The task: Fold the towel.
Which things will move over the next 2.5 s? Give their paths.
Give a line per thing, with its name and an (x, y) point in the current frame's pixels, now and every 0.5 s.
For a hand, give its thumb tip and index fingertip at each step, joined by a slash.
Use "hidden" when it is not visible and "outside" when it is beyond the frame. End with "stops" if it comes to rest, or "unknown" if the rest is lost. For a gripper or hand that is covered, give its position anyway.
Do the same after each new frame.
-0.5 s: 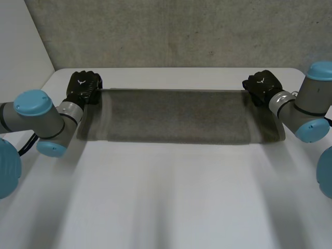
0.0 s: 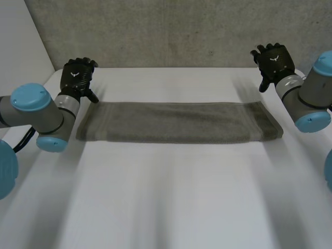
gray towel: (179, 122) (179, 122) (179, 122) (179, 122) (220, 128) (183, 129)
left hand: (97, 102)/(98, 66) (94, 124)/(92, 85) (98, 133)/(97, 94) (102, 143)/(102, 103) stops
right hand: (261, 91)/(252, 52) (258, 145)/(241, 106) (262, 141)/(251, 117) (267, 138)/(261, 129) outside (147, 118)/(143, 112)

